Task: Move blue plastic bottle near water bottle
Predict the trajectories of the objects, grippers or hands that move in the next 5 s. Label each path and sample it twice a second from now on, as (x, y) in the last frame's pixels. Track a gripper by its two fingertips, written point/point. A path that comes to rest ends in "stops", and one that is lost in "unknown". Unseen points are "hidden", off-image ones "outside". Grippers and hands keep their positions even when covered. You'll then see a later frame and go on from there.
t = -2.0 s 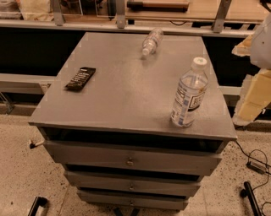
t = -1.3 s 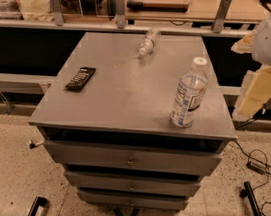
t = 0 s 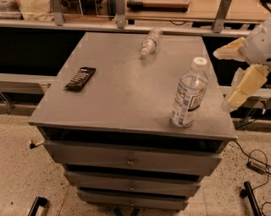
clear tea bottle with blue and white label: (189, 94) (189, 94) (189, 94) (189, 94) (189, 92) (196, 61) (203, 31) (200, 28) (197, 29) (190, 22) (189, 20)
robot gripper: (225, 109)/(214, 54) (213, 109)/(199, 56) (196, 106)/(181, 59) (185, 95)/(177, 69) (182, 91)/(177, 71) (188, 61)/(183, 44) (193, 32)/(190, 17) (189, 28)/(187, 14) (186, 27)/(185, 13) (180, 17)/(180, 6) (178, 13)/(179, 3)

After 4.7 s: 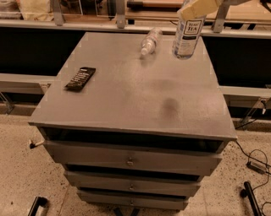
clear tea bottle with blue and white label: (190, 21) (189, 19) (186, 13) (181, 6) (179, 3) (180, 6) (182, 11) (180, 20) (174, 26) (171, 29) (168, 31)
robot gripper: (179, 15)/(179, 4) (178, 11)/(179, 2) outside outside outside outside outside (170, 7)/(175, 3) (165, 14)/(169, 8) (162, 17)/(166, 11) (157, 19)/(163, 10)

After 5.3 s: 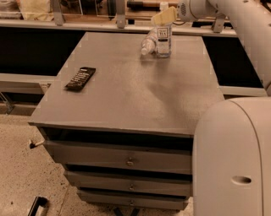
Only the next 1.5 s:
robot gripper: (152, 22)/(160, 8) (152, 21)/(161, 8) (167, 19)/(174, 7) (179, 17)/(185, 6)

